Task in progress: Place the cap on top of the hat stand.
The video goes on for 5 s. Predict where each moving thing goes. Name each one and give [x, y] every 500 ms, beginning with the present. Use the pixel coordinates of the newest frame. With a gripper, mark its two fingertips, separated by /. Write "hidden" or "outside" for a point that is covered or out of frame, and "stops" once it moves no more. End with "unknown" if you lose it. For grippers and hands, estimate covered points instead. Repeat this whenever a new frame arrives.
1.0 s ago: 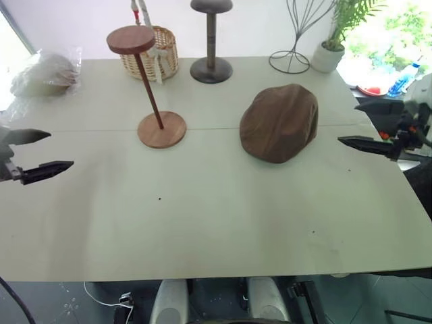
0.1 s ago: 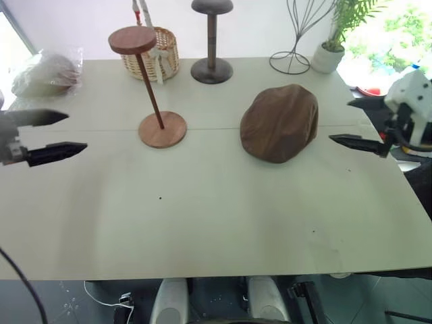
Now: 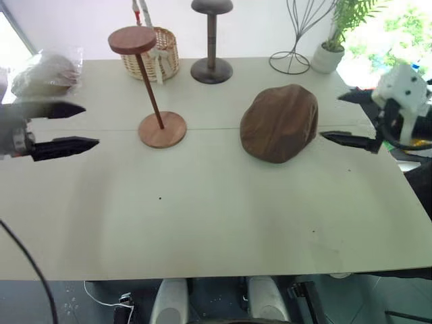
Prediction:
brown flat cap: [279, 123] [279, 123] [279, 123] [280, 124] [284, 125] [286, 123] [287, 119] hidden [109, 22] [120, 57] [128, 63]
left gripper: [86, 109]/[99, 141] [112, 121]/[119, 155] [139, 133]/[138, 169] [150, 136]/[147, 171] [149, 134]/[148, 169] [147, 127]/[147, 161] [124, 106]/[132, 137] [95, 90]/[109, 117] outside outside outside
right gripper: [337, 98]/[319, 133] [310, 116]/[296, 144] [283, 134]/[274, 155] [271, 133]/[267, 153] [275, 134]/[273, 147] [280, 136]/[279, 141] [286, 130]/[283, 136] outside [128, 13]/[127, 32] [136, 46]/[136, 76] [172, 52]/[173, 86]

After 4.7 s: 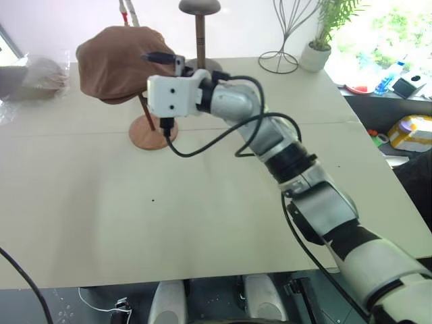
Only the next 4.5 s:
brown flat cap: [126, 64] [130, 62] [135, 60] [138, 59] [137, 57] [135, 56] [134, 54] [134, 58] [135, 63] [136, 67]
left gripper: outside outside outside [142, 63]/[163, 107] [145, 66]/[157, 94] [148, 70]/[151, 80] [119, 60]/[117, 74] [107, 74]/[112, 95] [99, 92]/[115, 122] [92, 110]/[117, 148]
right gripper: [140, 57]/[142, 93] [194, 49]/[194, 82] [247, 41]/[245, 71] [288, 43]/[286, 72] [285, 45]/[283, 75] [282, 48]/[280, 79] [277, 53]/[275, 83] [278, 54]/[275, 84] [280, 54]/[277, 84] [283, 54]/[279, 84]

